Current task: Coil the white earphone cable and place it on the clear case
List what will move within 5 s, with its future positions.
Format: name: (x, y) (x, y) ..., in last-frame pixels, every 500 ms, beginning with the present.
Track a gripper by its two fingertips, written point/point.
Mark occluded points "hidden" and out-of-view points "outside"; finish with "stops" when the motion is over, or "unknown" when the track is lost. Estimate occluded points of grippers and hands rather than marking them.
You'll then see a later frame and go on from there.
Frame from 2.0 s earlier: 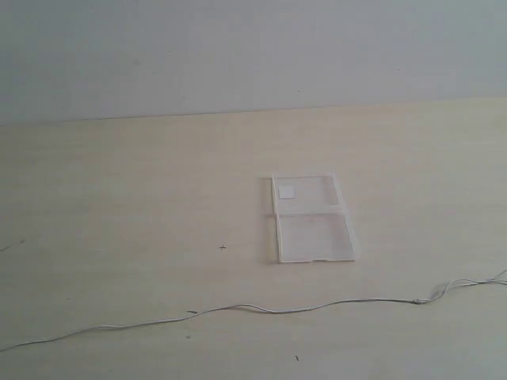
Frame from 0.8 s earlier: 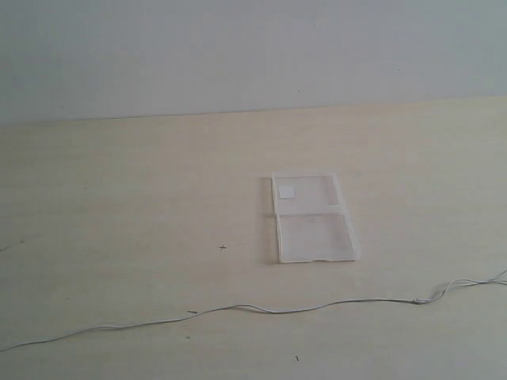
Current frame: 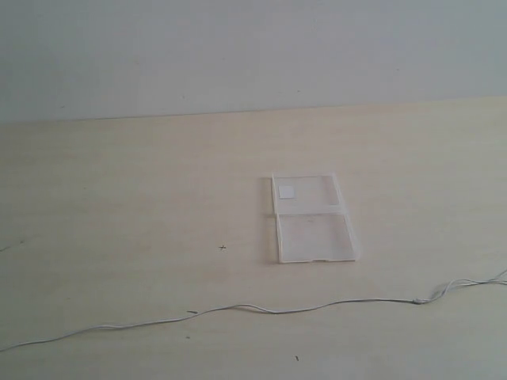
white earphone cable: (265, 310) (265, 310) (265, 310) (265, 310) (265, 310) (265, 312) (246, 170) (218, 137) (228, 144) (219, 150) (246, 150)
robot's right gripper: outside (373, 43)/(373, 43) (281, 291)/(280, 291) (252, 317)/(249, 293) (248, 334)/(247, 298) (249, 317)/(249, 316) (171, 33)/(172, 31) outside stops

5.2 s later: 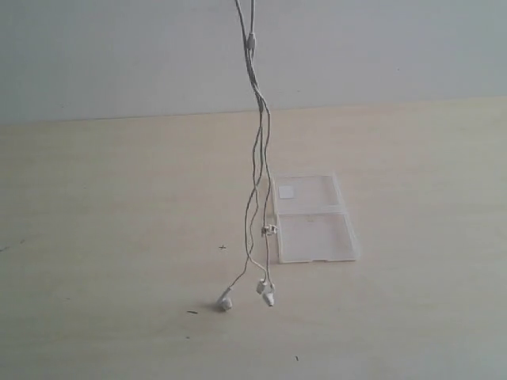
white earphone cable: (255, 150) (206, 150) (257, 168) (219, 147) (196, 139) (220, 164) (205, 142) (191, 144) (217, 148) (205, 153) (196, 153)
robot's left gripper: outside (58, 126)/(59, 126) (138, 186)/(145, 195) (167, 176)/(175, 223) (161, 143)/(186, 185) (180, 134)/(205, 179) (182, 131)/(207, 176) (201, 128)/(212, 140) (213, 122)/(229, 157) (236, 118)/(255, 148) (248, 149)/(248, 150)

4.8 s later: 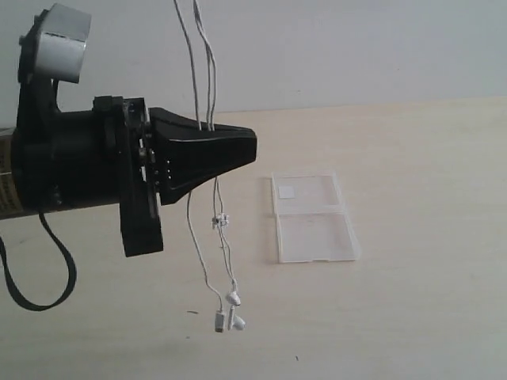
white earphone cable: (211, 158) (173, 144) (130, 149) (103, 180) (76, 201) (47, 213) (19, 202) (7, 190) (20, 273) (5, 276) (4, 277)
robot's left gripper: (261, 144)/(261, 145) (218, 132)/(218, 133) (96, 38)/(96, 38) outside outside outside outside outside stops
robot's right gripper: outside outside outside outside (153, 217)/(155, 217) (123, 274)/(168, 245) (103, 329)/(168, 258) outside/(37, 137) outside outside outside

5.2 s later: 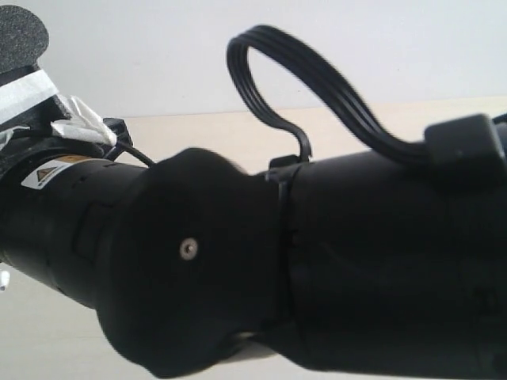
white earphone cable: (4, 277) (46, 174) (85, 87) (97, 76) (120, 80) (218, 62) (313, 60) (230, 103) (184, 172) (302, 179) (323, 125)
robot's left gripper: outside outside outside (79, 104)/(98, 116) (79, 89)/(113, 98) (72, 82)/(106, 90) (76, 90)/(79, 90) (67, 144)/(67, 144) (53, 134)/(54, 134) (52, 146)/(52, 146) (67, 194)/(68, 194)
robot's right gripper: outside outside outside outside outside outside (363, 30)/(366, 28) (151, 89)/(153, 87) (202, 202)/(203, 200) (304, 186)/(306, 185) (333, 87)/(334, 86)

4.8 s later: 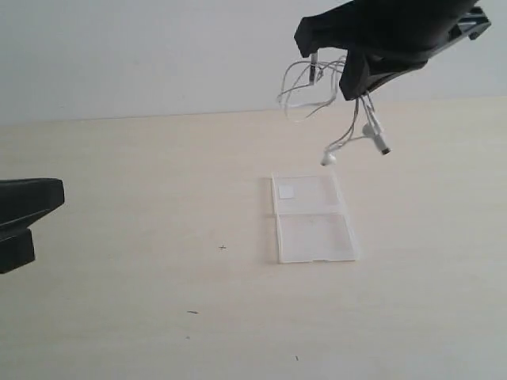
white earphone cable: (333, 104) (307, 157) (311, 193) (326, 218) (310, 201) (307, 209) (314, 207) (317, 207) stops
robot's left gripper: (63, 189)/(64, 189) (89, 212)/(89, 213) (94, 218)/(94, 218) (93, 240)/(94, 240) (94, 241)/(95, 241) (97, 243)/(97, 244) stops
robot's right gripper: (343, 96)/(345, 96) (318, 140)/(320, 140) (315, 176)/(317, 176) (330, 202)/(332, 202) (314, 180)/(315, 179) (315, 208)/(317, 208) (290, 205)/(331, 204) (294, 163)/(338, 161) (359, 58)/(360, 58) outside outside

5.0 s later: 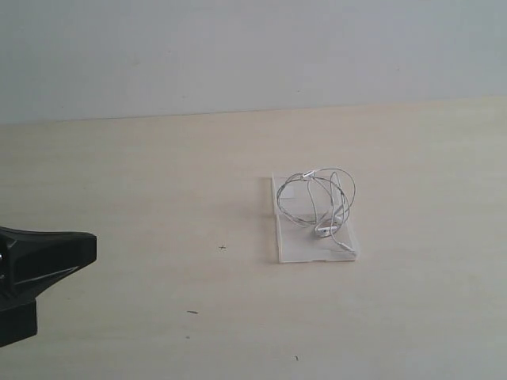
robot's left gripper: (98, 245)/(99, 245) (99, 246)/(99, 246) (99, 246)/(99, 247) (99, 246)/(99, 247) (99, 246)/(99, 247) (99, 246)/(99, 247) (51, 203)/(52, 204) outside outside outside outside

